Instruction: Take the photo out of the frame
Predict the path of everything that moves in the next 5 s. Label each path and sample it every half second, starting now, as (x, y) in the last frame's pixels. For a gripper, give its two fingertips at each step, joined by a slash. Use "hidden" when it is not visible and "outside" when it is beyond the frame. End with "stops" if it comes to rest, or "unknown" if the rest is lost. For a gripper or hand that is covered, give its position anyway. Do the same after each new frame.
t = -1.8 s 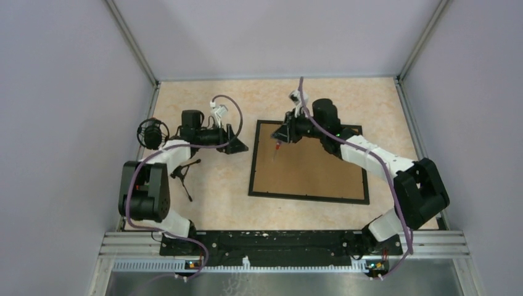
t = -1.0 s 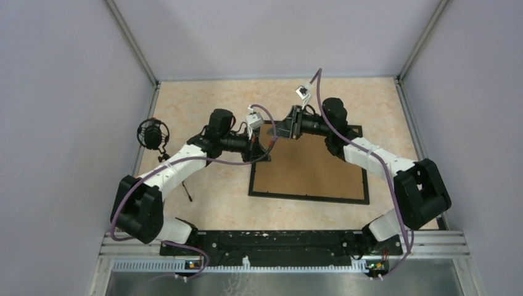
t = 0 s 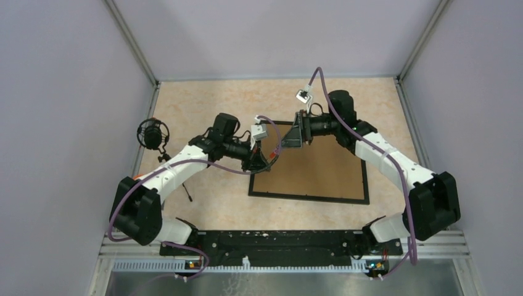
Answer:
black picture frame with brown backing: (309, 160) (309, 160) (309, 160) (309, 160) (309, 160) (310, 158) (315, 148) stops
red and blue screwdriver: (275, 153) (276, 154) (291, 148) (306, 143) (320, 138) (331, 135) (330, 136) (315, 145) (299, 157) (289, 163) (286, 164)
robot's left gripper: (271, 169)/(271, 169) (271, 167)/(271, 167) (272, 169)/(272, 169) (265, 153)/(269, 173) (284, 178)/(283, 194) (300, 194)/(300, 196) (316, 184)/(316, 186) (276, 146)/(282, 158) (257, 151)/(265, 158) (259, 158)/(264, 161) (261, 158)/(265, 160)
robot's right gripper: (277, 144)/(281, 141) (277, 148)/(280, 147) (279, 153)/(280, 152) (296, 141)/(297, 142) (326, 133)/(328, 134) (336, 132)/(337, 133) (337, 131)/(338, 132) (321, 138)/(322, 139) (298, 157)/(299, 157) (290, 160)/(291, 161) (288, 160)/(289, 160)

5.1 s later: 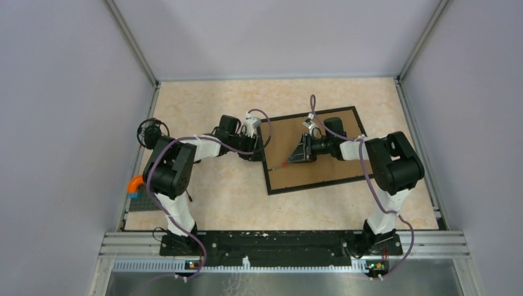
black picture frame with brown backing: (315, 148) (315, 148) (315, 150) (320, 159) (320, 160) stops
red and blue screwdriver: (285, 164) (285, 164) (284, 164) (280, 160) (279, 161) (279, 161) (278, 163) (277, 169) (291, 165) (335, 144) (366, 145)
robot's left gripper: (261, 158)/(265, 160) (262, 158)/(264, 159) (263, 159)/(264, 159) (265, 159)/(266, 159) (259, 137)/(271, 143) (270, 117)/(280, 125) (268, 122)/(271, 124) (258, 126)/(258, 126) (256, 127)/(256, 127) (248, 134)/(260, 141) (252, 139)/(263, 146)
robot's right gripper: (287, 161)/(288, 161) (286, 161)/(288, 162) (285, 159)/(286, 160) (279, 155)/(281, 155) (279, 155)/(281, 156) (279, 156)/(281, 156) (279, 158)/(281, 158) (277, 162)/(279, 161) (276, 166)/(278, 166) (334, 138)/(336, 138) (369, 141)/(372, 142)

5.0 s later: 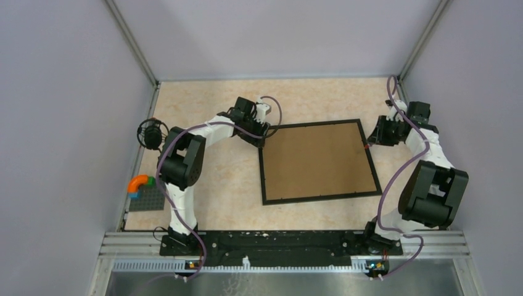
black picture frame with brown backing: (315, 160) (315, 159) (302, 151) stops
red and blue screwdriver: (369, 145) (367, 129) (351, 120) (312, 131) (282, 161) (273, 165) (269, 166) stops
robot's left gripper: (252, 139)/(263, 145) (255, 137)/(260, 139) (242, 131)/(247, 133) (231, 149)/(242, 148) (242, 166)/(250, 164) (246, 167)/(252, 164) stops
robot's right gripper: (369, 141)/(372, 141) (367, 126)/(370, 126) (353, 117)/(356, 117) (314, 127)/(316, 127) (283, 157)/(284, 157) (272, 164)/(273, 164) (267, 165)/(271, 164) (269, 158)/(271, 159) stops

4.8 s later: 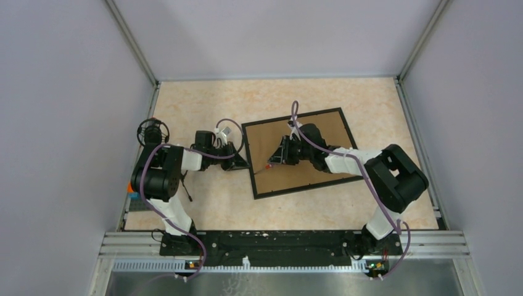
black picture frame with brown backing: (301, 151) (301, 151) (301, 151) (301, 151) (301, 151) (301, 151) (305, 149) (308, 148) stops
red and blue screwdriver: (269, 166) (265, 165) (262, 162) (259, 161) (257, 160) (258, 159) (264, 150) (270, 141) (275, 135) stops
robot's left gripper: (249, 166)/(250, 166) (249, 166)/(250, 166) (250, 166)/(250, 166) (250, 166)/(250, 166) (250, 166)/(250, 166) (250, 166)/(250, 166) (258, 166)/(258, 165) (255, 162)/(258, 161) (256, 158)/(259, 156) stops
robot's right gripper: (269, 160)/(271, 161) (266, 159)/(268, 159) (258, 154)/(260, 154) (254, 153)/(257, 153) (251, 152)/(254, 152) (254, 151)/(257, 150) (281, 121)/(284, 122) (278, 122)/(280, 123) (275, 125)/(277, 126) stops

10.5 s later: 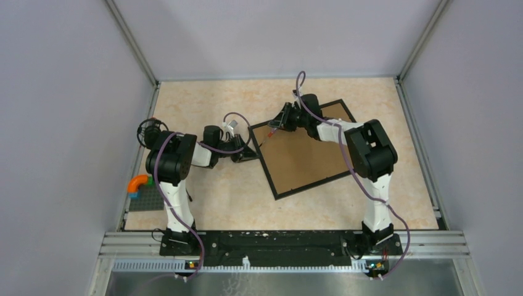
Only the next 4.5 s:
robot's right gripper: (268, 126)/(270, 126) (262, 125)/(264, 125) (260, 126)/(262, 126) (265, 128)/(267, 128) (269, 126)/(270, 127) (272, 124)/(273, 125) (269, 128)/(270, 128) (267, 127)/(268, 128) (262, 128)/(264, 128) (259, 130)/(261, 130)

